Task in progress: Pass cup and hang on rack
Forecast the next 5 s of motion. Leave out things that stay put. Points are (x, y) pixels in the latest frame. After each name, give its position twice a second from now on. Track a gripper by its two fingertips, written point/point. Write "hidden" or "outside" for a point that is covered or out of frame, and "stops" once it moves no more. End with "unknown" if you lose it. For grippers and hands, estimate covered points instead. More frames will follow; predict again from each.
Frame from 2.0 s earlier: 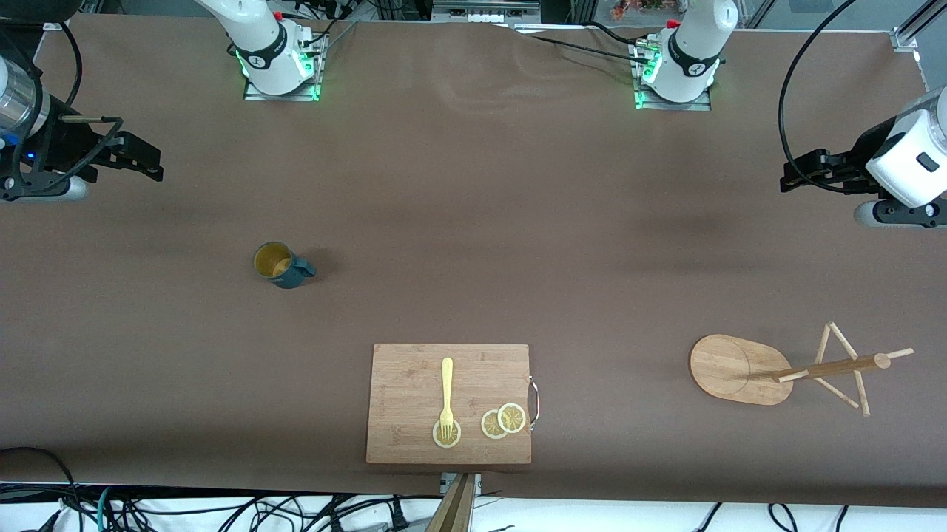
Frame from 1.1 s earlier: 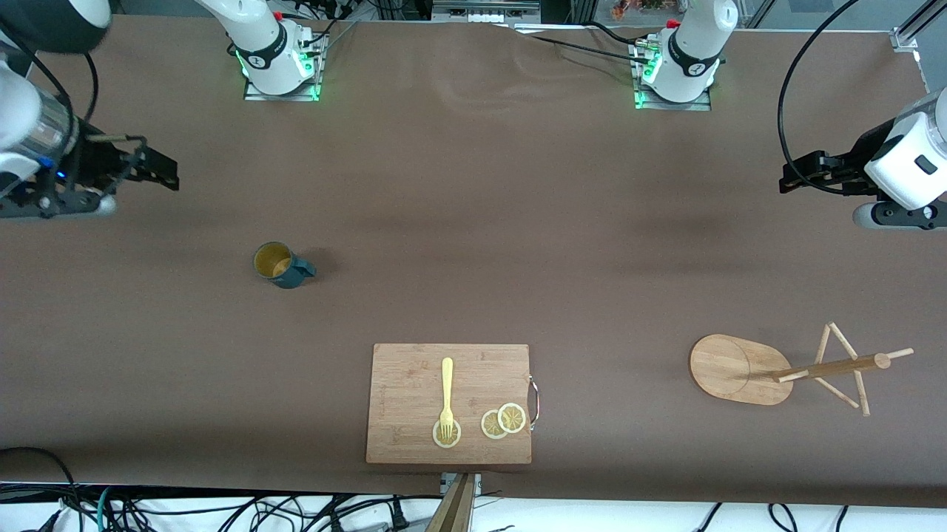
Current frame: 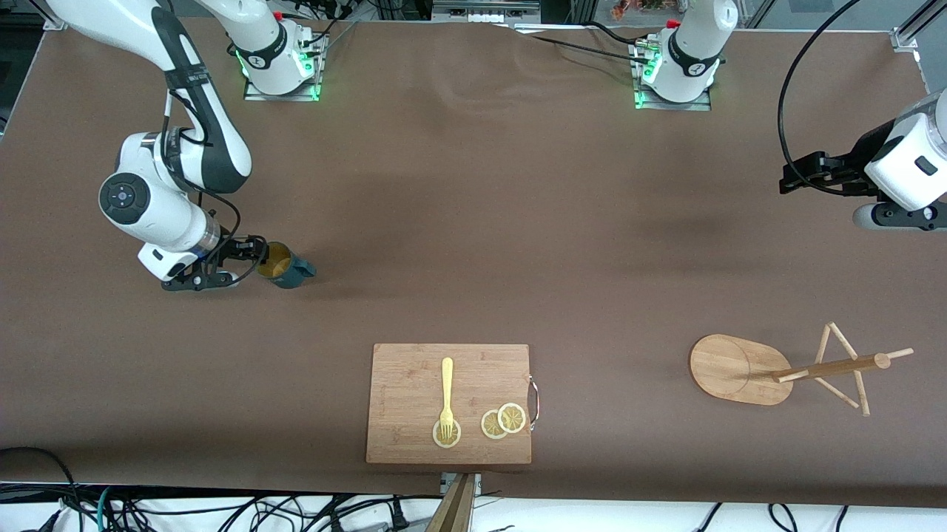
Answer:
teal cup with yellow interior: (280, 265) (281, 265) (287, 266) (327, 254) (392, 244) (473, 235) (537, 223) (549, 206) stops
robot's left gripper: (783, 187)/(840, 189) (784, 187)/(841, 189) (784, 187)/(841, 189) (783, 188)/(840, 190) (768, 188)/(822, 194) (761, 183)/(809, 206) (759, 179)/(794, 217) (751, 187)/(772, 232) (740, 196)/(750, 243) (720, 205)/(724, 250) (686, 217)/(686, 258)
robot's right gripper: (222, 263)/(261, 260) (241, 269)/(268, 268) (264, 268)/(267, 268) (288, 256)/(290, 256) (392, 230)/(394, 231) (498, 228)/(500, 229) (520, 215)/(521, 216) (530, 199)/(532, 199) (531, 200)/(533, 200) (523, 200)/(545, 201) (506, 186)/(549, 191)

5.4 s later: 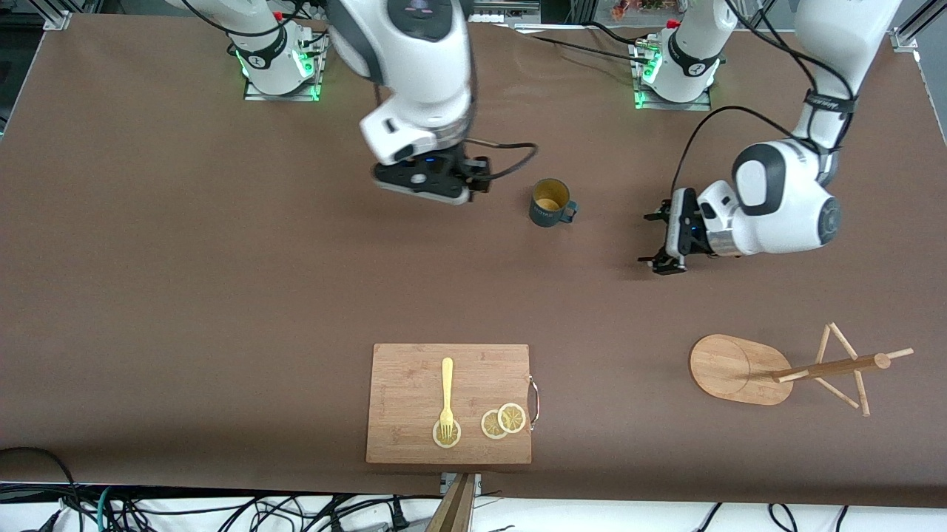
teal cup with yellow interior: (550, 202) (550, 202) (550, 202) (550, 202) (550, 202) (549, 202) (545, 201) (542, 200) (543, 209) (562, 219) (606, 230)
robot's left gripper: (644, 221)/(638, 260) (603, 225)/(594, 259) (588, 216)/(577, 249) (585, 207)/(574, 239) (574, 205)/(566, 238) (567, 201)/(562, 233) (565, 199)/(559, 231) (555, 203)/(552, 221) (553, 211)/(552, 219) (564, 219)/(566, 228) (617, 210)/(619, 219)
robot's right gripper: (413, 185)/(463, 197) (283, 179)/(338, 192) (171, 161)/(225, 167) (141, 150)/(195, 154) (122, 156)/(178, 158) (128, 155)/(192, 153) (121, 163)/(185, 160) (111, 171)/(173, 167) stops

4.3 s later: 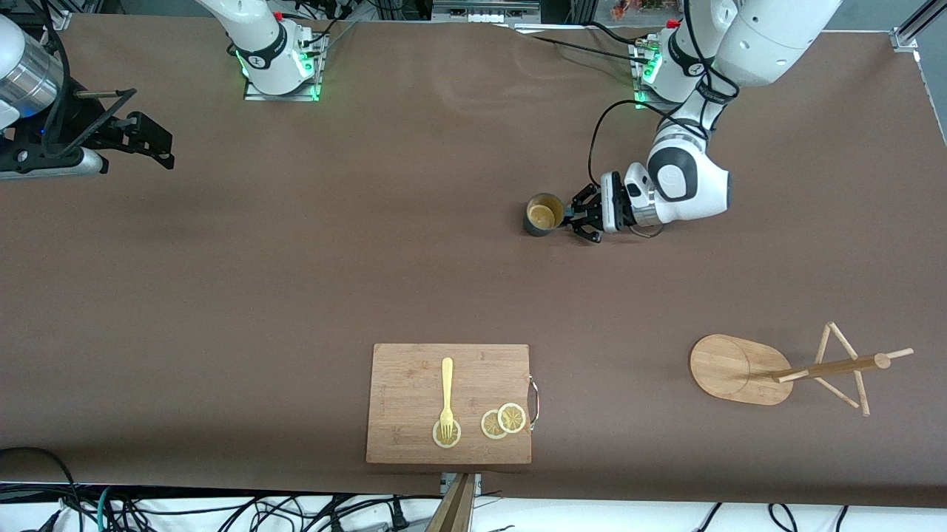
teal cup with yellow interior: (545, 214) (585, 226) (643, 231) (700, 224) (767, 246) (799, 283) (812, 312) (819, 326) stops
robot's left gripper: (557, 216)/(558, 224) (588, 216)/(590, 225) (652, 206)/(653, 213) (707, 188)/(706, 193) (771, 207)/(766, 210) (797, 251)/(789, 253) (808, 278)/(798, 279) (818, 291)/(808, 292) (817, 296)/(806, 297) (831, 289)/(794, 295) (835, 257)/(800, 267)

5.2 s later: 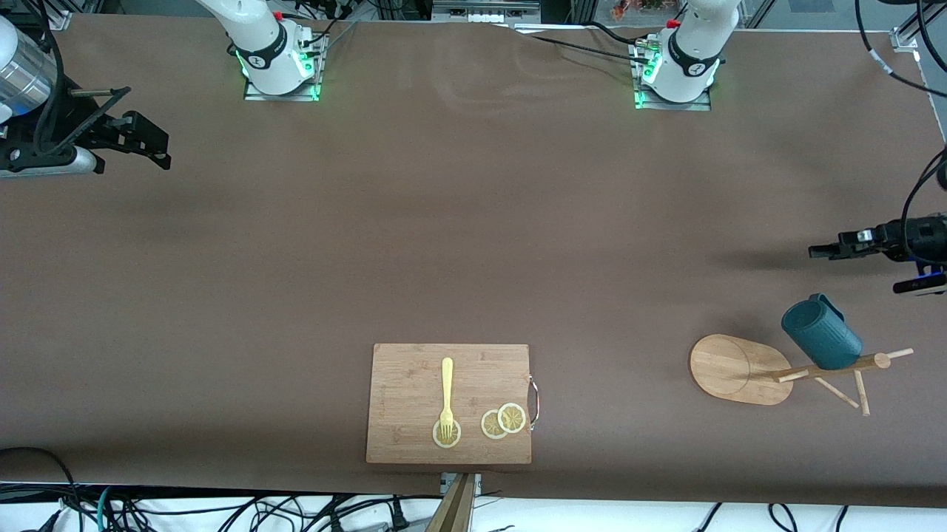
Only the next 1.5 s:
robot's left gripper: (838, 238)/(810, 250) (839, 209)/(842, 228) (796, 212)/(834, 232) (795, 208)/(853, 224)

